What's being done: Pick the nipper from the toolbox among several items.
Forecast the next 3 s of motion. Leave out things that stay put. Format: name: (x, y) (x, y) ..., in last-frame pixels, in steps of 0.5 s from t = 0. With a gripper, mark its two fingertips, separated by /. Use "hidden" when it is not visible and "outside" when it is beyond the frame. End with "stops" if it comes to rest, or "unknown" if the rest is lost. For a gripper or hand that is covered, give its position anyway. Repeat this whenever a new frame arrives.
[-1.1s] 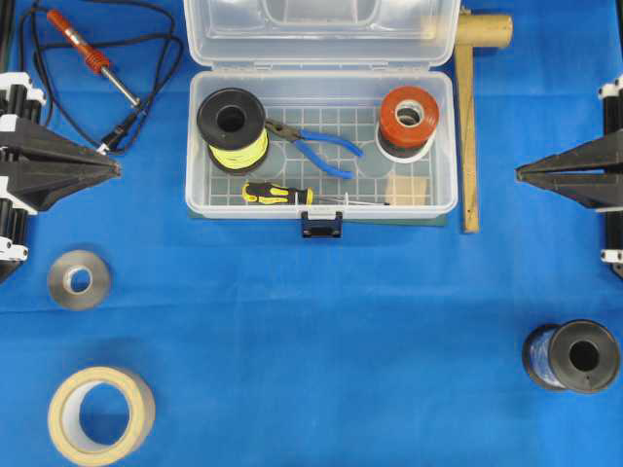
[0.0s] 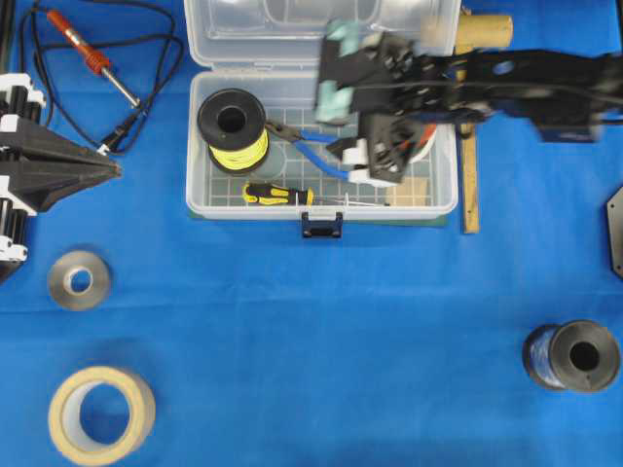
blue-handled nipper: (311, 146) (311, 146) (309, 138) (310, 108) (323, 192) (323, 280) (321, 321)
robot's right gripper: (324, 149)/(335, 99) (322, 162)/(333, 119) (322, 147)/(325, 133) (326, 101)/(330, 86) (342, 179)/(343, 161) (331, 321)/(330, 305) (336, 331)/(337, 316)

